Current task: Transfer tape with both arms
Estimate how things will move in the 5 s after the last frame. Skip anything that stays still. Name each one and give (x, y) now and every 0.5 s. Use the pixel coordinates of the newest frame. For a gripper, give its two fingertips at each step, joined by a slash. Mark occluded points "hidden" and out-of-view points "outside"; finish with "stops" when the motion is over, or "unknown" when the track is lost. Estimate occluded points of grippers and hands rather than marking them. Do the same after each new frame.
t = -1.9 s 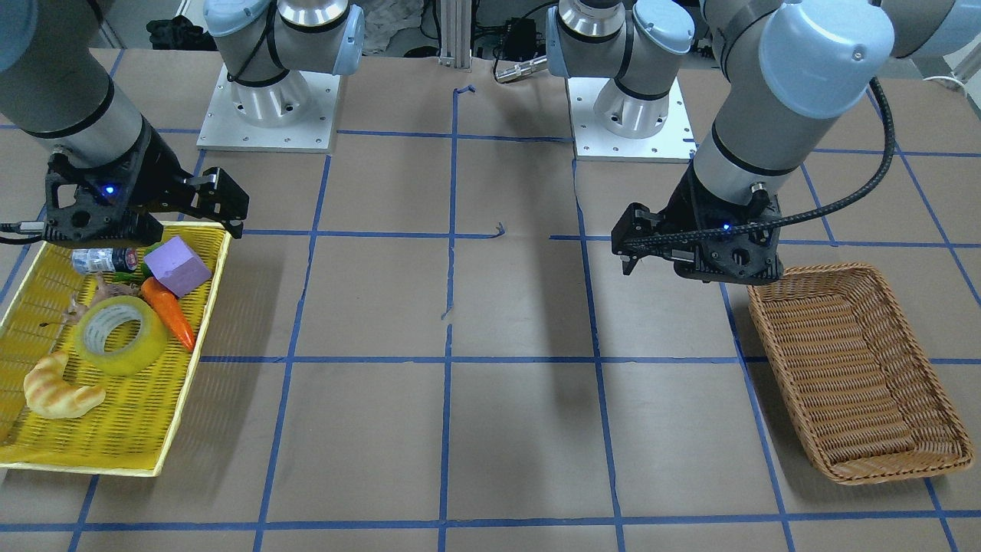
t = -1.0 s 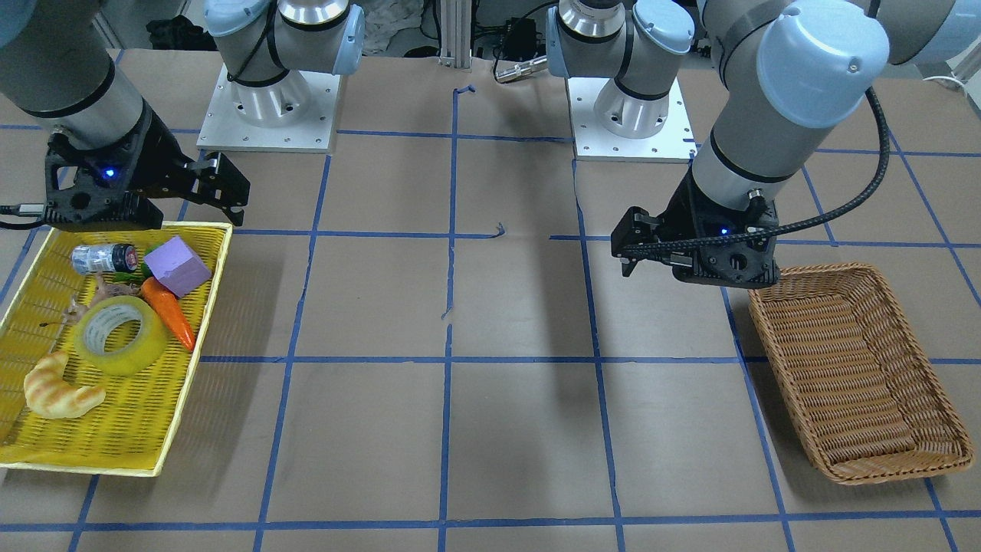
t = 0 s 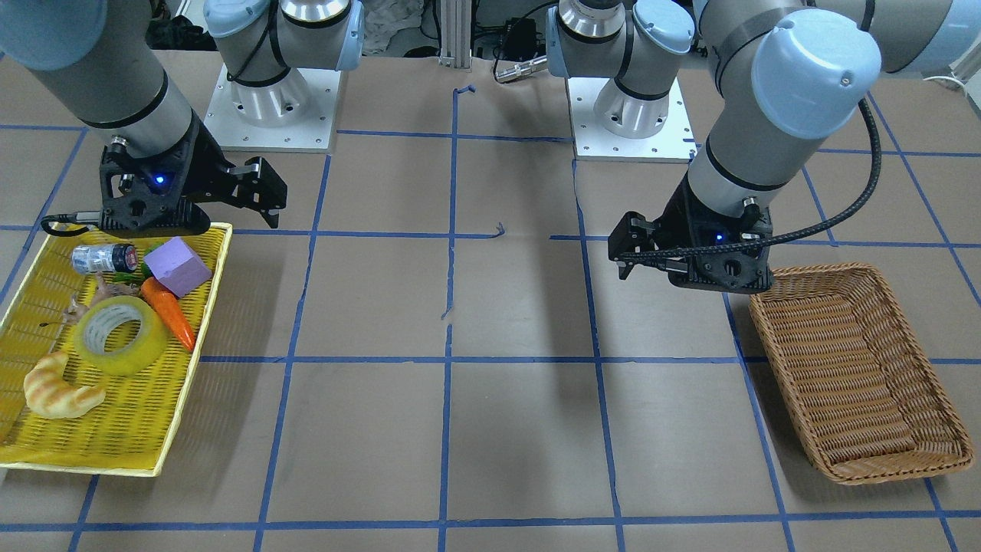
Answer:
yellow tape roll: (121, 334) (121, 334) (121, 334) (121, 333) (120, 327) (118, 321) (176, 325) (244, 330) (325, 327) (440, 303) (496, 289)
robot's right gripper: (273, 223)/(200, 227) (198, 266)/(133, 243) (139, 334)/(95, 295) (148, 358)/(113, 320) (151, 359)/(121, 322) (140, 350)/(131, 339) (91, 359)/(83, 349) (186, 367)/(177, 357) (367, 345)/(357, 335) (487, 318)/(478, 310) (527, 292)/(518, 284)

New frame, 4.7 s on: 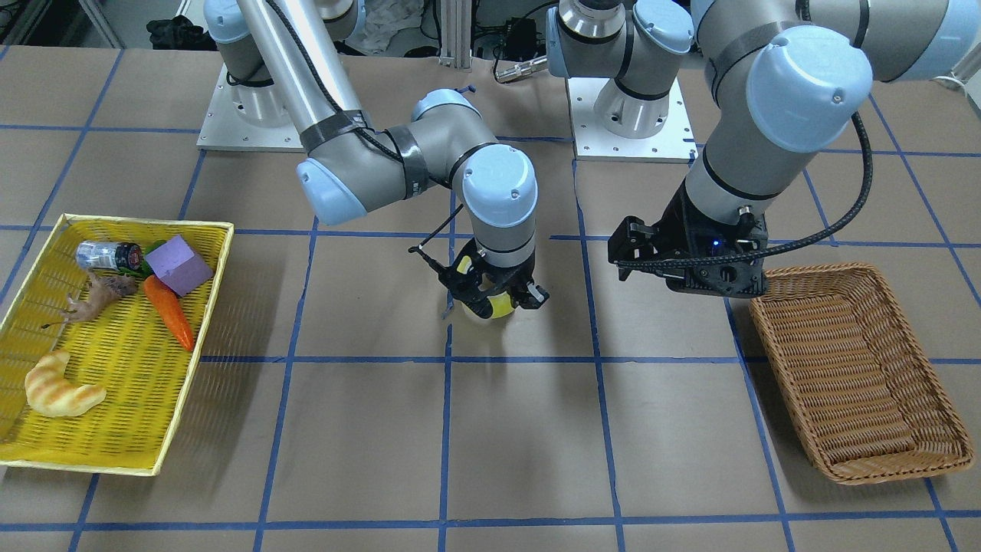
yellow tape roll: (489, 293) (501, 287) (509, 282) (509, 282) (509, 282) (508, 281) (508, 281) (576, 289) (671, 301) (767, 313) (802, 331)
robot's left gripper: (693, 281)/(625, 275) (692, 283)/(624, 278) (684, 281)/(616, 275) (621, 270)/(560, 263) (566, 271)/(513, 263) (561, 267)/(511, 259) (558, 280)/(514, 273) (552, 288)/(541, 286) (640, 314)/(627, 314) (800, 320)/(786, 319) (875, 322)/(861, 320)
robot's right gripper: (512, 303)/(503, 295) (533, 294)/(515, 280) (461, 328)/(413, 298) (314, 345)/(251, 328) (243, 326)/(173, 311) (248, 267)/(172, 270) (259, 256)/(184, 261) (263, 242)/(189, 247) stops

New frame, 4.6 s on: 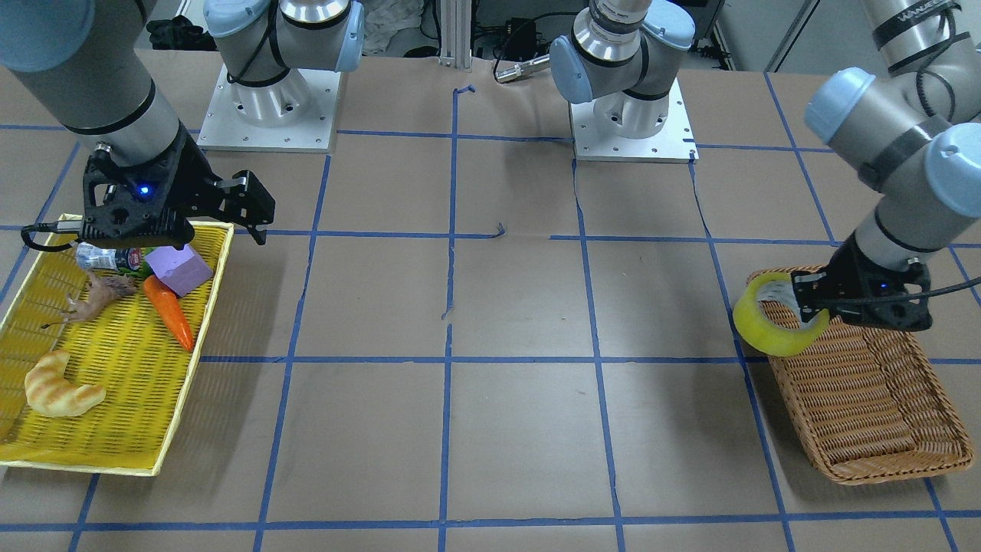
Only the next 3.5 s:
yellow tape roll: (780, 314) (806, 334) (831, 353) (838, 359) stops
robot's left gripper: (818, 318)/(804, 316) (876, 328)/(862, 326) (883, 352)/(862, 349) (931, 356)/(863, 346) (865, 355)/(792, 344) (787, 293)/(714, 284) (757, 240)/(682, 231) (731, 231)/(655, 223)
robot's right gripper: (262, 240)/(187, 244) (262, 240)/(188, 244) (262, 239)/(188, 244) (261, 238)/(187, 243) (261, 236)/(187, 241) (265, 224)/(192, 229) (263, 211)/(191, 215) (259, 210)/(185, 213)

